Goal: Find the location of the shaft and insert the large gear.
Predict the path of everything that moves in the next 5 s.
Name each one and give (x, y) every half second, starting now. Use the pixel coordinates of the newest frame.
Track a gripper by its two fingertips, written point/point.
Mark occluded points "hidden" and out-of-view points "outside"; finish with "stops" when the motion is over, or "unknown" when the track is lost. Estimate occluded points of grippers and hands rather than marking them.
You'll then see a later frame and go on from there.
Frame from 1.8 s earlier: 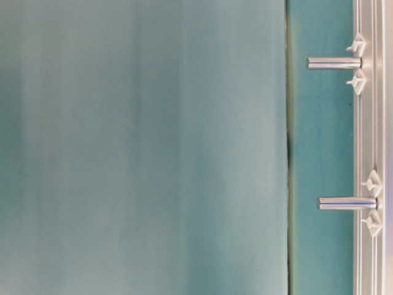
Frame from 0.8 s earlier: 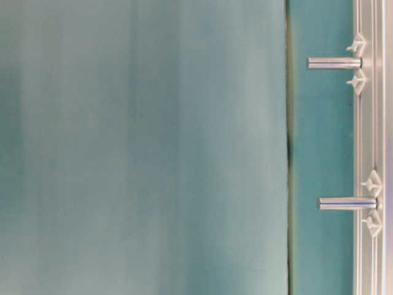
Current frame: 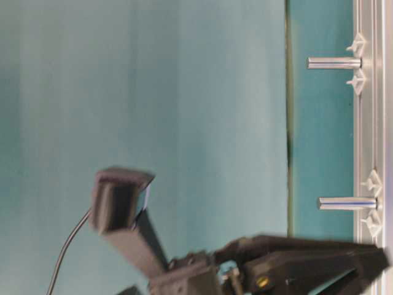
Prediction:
large blue gear: hidden hidden hidden hidden hidden hidden hidden hidden (363, 175) (317, 107) (306, 60)
robot's left gripper: (355, 221)/(373, 230) outside outside outside outside outside outside (385, 162)/outside (274, 112)/(303, 118) (228, 63)/(252, 59) (259, 39)/(289, 32)

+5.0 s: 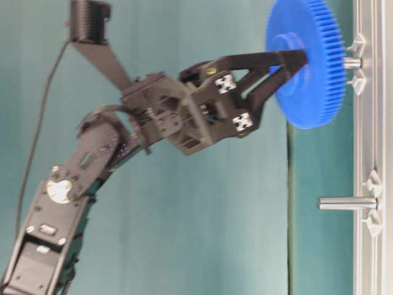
large blue gear: (306, 60) (312, 52) (309, 58) (307, 61) (307, 61) (323, 61) (349, 62) stops
robot's left gripper: (259, 39)/(289, 32) (264, 33)/(294, 24) (260, 49)/(288, 42) (262, 51)/(290, 44) (263, 54)/(289, 44) (259, 55)/(293, 42) (258, 45)/(292, 30) (259, 45)/(291, 29) (259, 45)/(291, 28) (266, 52)/(297, 34) (251, 63)/(278, 44)

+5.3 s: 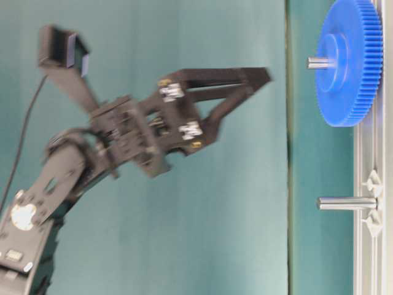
robot's left gripper: (234, 71)/(255, 50) (207, 94)/(219, 73) (188, 119)/(185, 94) (161, 153)/(148, 136) (162, 176)/(151, 168) (154, 201)/(141, 201) (151, 212)/(138, 216) (150, 211)/(136, 214) (153, 212)/(141, 216) stops

